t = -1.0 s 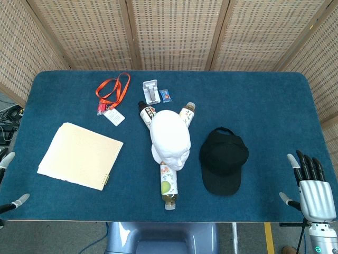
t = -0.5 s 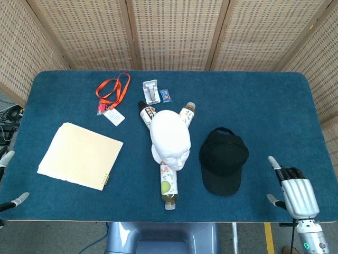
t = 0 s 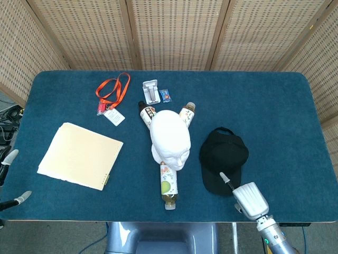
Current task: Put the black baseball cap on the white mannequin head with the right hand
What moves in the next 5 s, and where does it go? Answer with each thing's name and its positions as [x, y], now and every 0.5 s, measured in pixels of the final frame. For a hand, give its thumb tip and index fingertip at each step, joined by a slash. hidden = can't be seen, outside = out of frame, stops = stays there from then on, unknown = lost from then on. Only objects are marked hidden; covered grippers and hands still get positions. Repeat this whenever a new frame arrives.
black baseball cap: [223, 160] [223, 160] [223, 160] [223, 158] [222, 149] [222, 141] [224, 130] [224, 122] [220, 121] [225, 94] [199, 85]
right robot hand: [235, 204]/[221, 173] [223, 196]/[218, 182] [221, 192]/[216, 180] [219, 186]/[215, 174] [219, 178]/[216, 167] [221, 169]/[219, 159] [227, 150]/[229, 141] [236, 127]/[238, 118] [242, 104]/[245, 94] [237, 84]/[237, 71] [212, 70]/[213, 56]

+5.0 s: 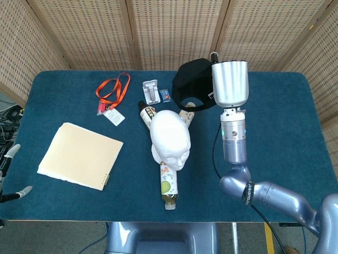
black baseball cap: [199, 85] [184, 92] [164, 102] [168, 112] [172, 124] [175, 133] [176, 139] stops
left robot hand: [32, 186]/[20, 144] [29, 185]/[16, 142] [27, 185]/[13, 142] [31, 185]/[19, 143] [32, 186]/[21, 144] [34, 186]/[23, 145] [35, 187]/[25, 145] [35, 187]/[26, 146] [36, 188]/[27, 146] [36, 189]/[27, 147] [36, 190]/[27, 149]
right robot hand: [212, 70]/[213, 56] [185, 78]/[185, 68] [167, 92]/[168, 81] [175, 111]/[176, 103] [183, 139]/[185, 132] [186, 154]/[189, 148] [187, 162]/[191, 155] [190, 164]/[189, 154] [190, 170]/[172, 143] [227, 171]/[206, 136] [285, 174]/[281, 137]

